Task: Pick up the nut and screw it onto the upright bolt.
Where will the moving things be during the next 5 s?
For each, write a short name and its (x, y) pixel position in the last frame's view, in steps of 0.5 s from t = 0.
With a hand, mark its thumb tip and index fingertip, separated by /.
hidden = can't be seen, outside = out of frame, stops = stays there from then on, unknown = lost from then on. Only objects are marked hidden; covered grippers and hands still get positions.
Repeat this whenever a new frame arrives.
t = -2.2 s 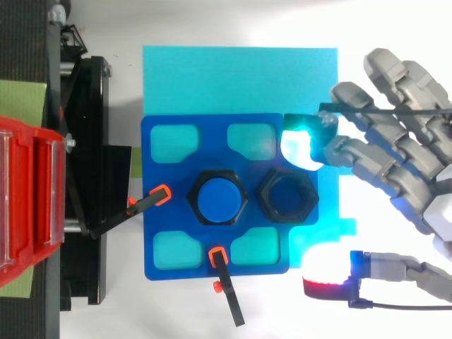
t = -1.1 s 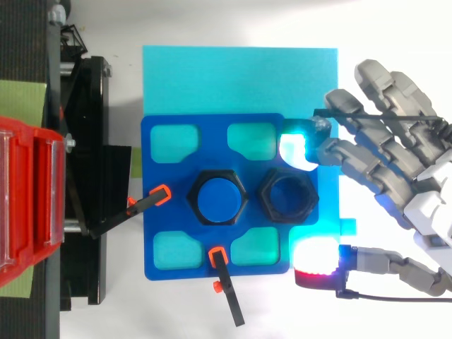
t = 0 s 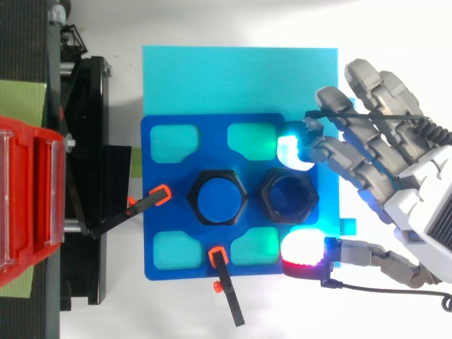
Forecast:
black hexagonal nut: (288, 196) (288, 199) (303, 198) (323, 195) (304, 196) (240, 207) (216, 211) (215, 206) (216, 202) (217, 200) (218, 206)
five-fingered robot hand: (301, 244)/(294, 155) (300, 243)/(297, 161) (318, 244)/(313, 156) (341, 246)/(332, 148) (328, 251)/(309, 146) (273, 260)/(238, 157) (251, 259)/(210, 166) (250, 252)/(209, 159) (251, 246)/(212, 154) (252, 242)/(215, 152) (254, 247)/(214, 158)

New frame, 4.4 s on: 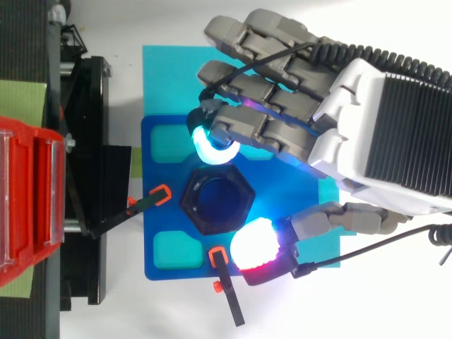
black hexagonal nut: (217, 199) (218, 205) (219, 210) (222, 203) (217, 201) stops
five-fingered robot hand: (251, 242)/(215, 150) (253, 246)/(214, 157) (255, 251)/(213, 163) (260, 240)/(216, 156) (262, 228)/(218, 145) (263, 232)/(203, 140) (267, 265)/(180, 149) (266, 296)/(168, 174) (261, 317)/(163, 204) (257, 302)/(168, 203) (260, 278)/(173, 186)

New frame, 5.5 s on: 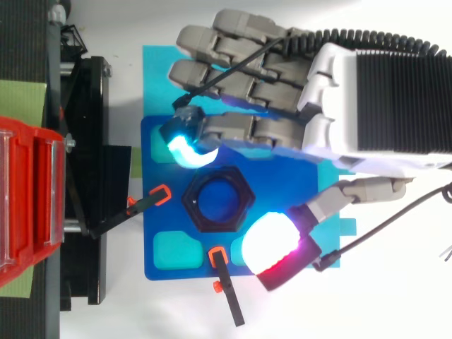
five-fingered robot hand: (267, 241)/(192, 155) (266, 219)/(215, 141) (257, 259)/(170, 164) (247, 299)/(160, 206) (246, 302)/(168, 216) (255, 271)/(176, 192) (264, 238)/(199, 164) (265, 234)/(194, 156) (263, 246)/(165, 158) (263, 250)/(169, 164) (264, 253)/(181, 171)

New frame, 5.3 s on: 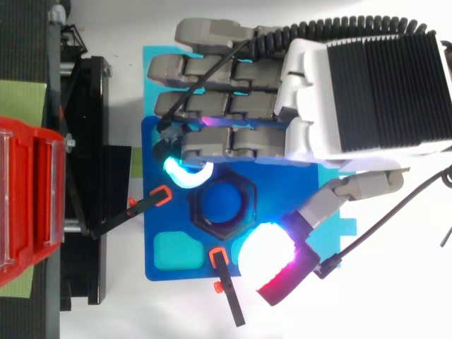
five-fingered robot hand: (264, 254)/(188, 175) (268, 228)/(219, 161) (272, 203)/(249, 148) (262, 221)/(166, 150) (248, 240)/(165, 176) (248, 247)/(178, 186) (257, 212)/(212, 158) (263, 198)/(213, 144) (255, 228)/(172, 161) (248, 262)/(158, 191) (247, 270)/(168, 204)

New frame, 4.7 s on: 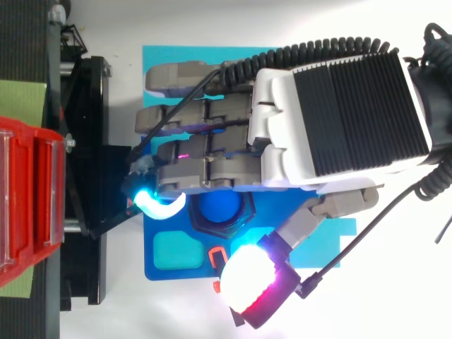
five-fingered robot hand: (245, 277)/(160, 206) (248, 265)/(173, 203) (257, 242)/(187, 179) (262, 217)/(203, 155) (258, 225)/(166, 151) (252, 264)/(146, 187) (253, 279)/(156, 205) (259, 258)/(180, 187) (265, 229)/(199, 162) (268, 216)/(189, 151) (261, 254)/(150, 182)

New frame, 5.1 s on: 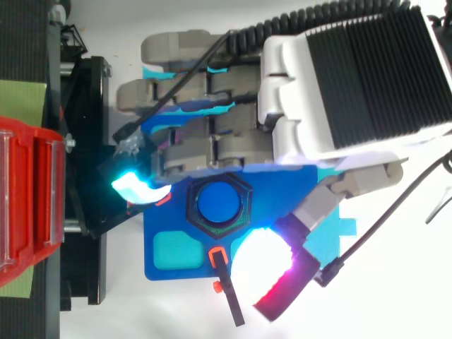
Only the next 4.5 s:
five-fingered robot hand: (259, 264)/(141, 191) (262, 278)/(147, 208) (266, 257)/(173, 188) (272, 237)/(202, 168) (282, 217)/(218, 154) (283, 222)/(183, 153) (274, 259)/(153, 195) (274, 269)/(164, 221) (275, 258)/(173, 217) (277, 237)/(178, 194)

